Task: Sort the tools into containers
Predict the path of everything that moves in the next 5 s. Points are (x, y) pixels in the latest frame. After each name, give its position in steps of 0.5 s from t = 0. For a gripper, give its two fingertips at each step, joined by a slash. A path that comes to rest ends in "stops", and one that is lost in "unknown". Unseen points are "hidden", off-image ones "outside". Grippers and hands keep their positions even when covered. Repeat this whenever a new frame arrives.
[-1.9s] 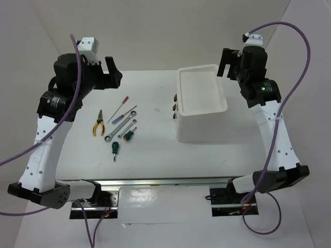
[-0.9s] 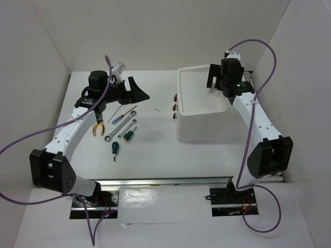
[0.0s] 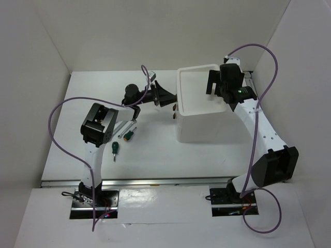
white top drawer: (198, 97) (198, 97) (183, 98) (178, 98) stops
long red-handled screwdriver: hidden hidden hidden (118, 109) (118, 109) (118, 109) (118, 109) (118, 109) (120, 106) (116, 96) (139, 83)
blue-handled screwdriver: hidden hidden (124, 115) (124, 115) (124, 115) (124, 115) (124, 115) (124, 115) (127, 115) (131, 113) (132, 113)
robot's left gripper: (176, 101)/(176, 97) (176, 99)/(176, 99) (158, 97)/(158, 97) (142, 98)/(141, 90) (116, 99)/(128, 93) (124, 91)/(138, 88) (115, 101)/(128, 98) (122, 102)/(132, 101) (123, 101)/(123, 101) (118, 90)/(118, 90) (123, 56)/(123, 56)
robot's right gripper: (212, 87)/(231, 89) (209, 90)/(229, 91) (209, 90)/(229, 92) (209, 89)/(228, 91) (206, 90)/(225, 91) stops

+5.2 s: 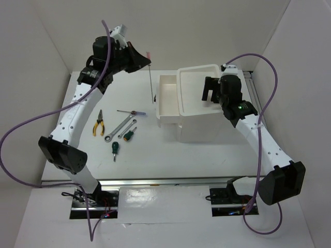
long red-handled screwdriver: (151, 77) (173, 78) (171, 92) (170, 99) stops
blue-handled screwdriver: (132, 113) (132, 113) (132, 113) (132, 113) (132, 113) (132, 113) (132, 113) (132, 112) (133, 110) (149, 84) (162, 77)
robot's left gripper: (148, 61)/(148, 61) (172, 62)/(172, 62) (166, 75)/(173, 71) (141, 73)/(152, 67) (127, 116)/(136, 107) (143, 120)/(149, 110) (140, 120)/(145, 110) (141, 120)/(143, 115) (142, 117)/(143, 115) (138, 73)/(140, 72) (165, 94)/(167, 94)

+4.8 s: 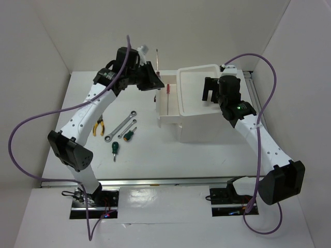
white top drawer: (177, 98) (177, 98) (177, 98) (181, 98) (192, 98) (196, 97) stops
blue-handled screwdriver: (158, 69) (167, 87) (174, 102) (175, 102) hidden hidden hidden hidden hidden hidden hidden
robot's left gripper: (160, 86)/(162, 85) (165, 103)/(174, 101) (147, 96)/(163, 93) (150, 106)/(150, 106) (169, 95)/(169, 95) (161, 103)/(172, 102) (157, 121)/(162, 113) (169, 118)/(169, 111) (173, 117)/(173, 109) (170, 113)/(169, 105) (171, 111)/(170, 103)

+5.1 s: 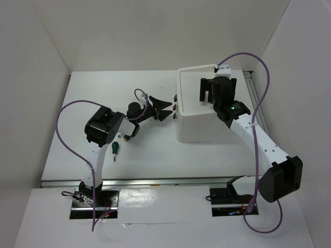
white middle drawer: (195, 107) (195, 107) (195, 107) (180, 108) (171, 108) stops
stubby green screwdriver with orange cap: (130, 134) (130, 134) (130, 134) (130, 134) (130, 134) (130, 134) (130, 134) (130, 134) (128, 133) (128, 102) (165, 96)
robot's left gripper: (172, 111)/(172, 103) (175, 112)/(175, 106) (175, 108)/(175, 108) (150, 103)/(150, 103) (137, 97)/(135, 88) (119, 104)/(131, 100) (117, 129)/(131, 130) (119, 137)/(131, 138) (123, 139)/(129, 140) (120, 113)/(128, 112) (158, 104)/(165, 104)

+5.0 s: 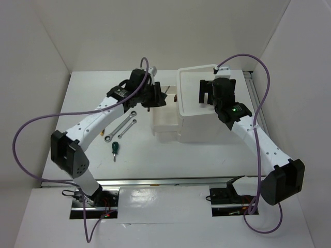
white middle drawer: (170, 109) (170, 109) (170, 109) (170, 109) (170, 109) (170, 109) (170, 109) (170, 109) (172, 109) (182, 108) (195, 107)
stubby green screwdriver with orange cap: (164, 95) (164, 112) (158, 110) (159, 114) (159, 115) (158, 116) (157, 116) (157, 116) (160, 117) (163, 117) hidden
stubby green screwdriver: (115, 150) (115, 150) (115, 150) (115, 150) (121, 140) (133, 119) (155, 101) (166, 105) (169, 106) (170, 106) hidden
robot's left gripper: (157, 104)/(164, 103) (155, 104)/(170, 103) (108, 128)/(124, 120) (107, 152)/(122, 145) (115, 149)/(120, 147) (124, 137)/(131, 135) (154, 100)/(160, 98) (146, 103)/(156, 100) (146, 113)/(146, 113) (155, 110)/(155, 110) (176, 101)/(176, 101)

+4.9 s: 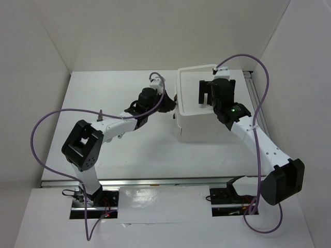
white bottom drawer: (194, 117) (194, 117) (194, 117) (194, 117) (194, 117) (194, 117) (191, 116) (182, 117) (175, 117) (171, 117) (171, 117)
robot's left gripper: (175, 103)/(175, 103) (157, 110)/(165, 106) (165, 122)/(168, 119) (171, 120)/(172, 116) (174, 119)/(175, 114) (174, 116)/(174, 116) (169, 114)/(169, 114) (158, 113)/(158, 113) (145, 112)/(145, 112) (133, 112)/(140, 103) (111, 106)/(124, 100)

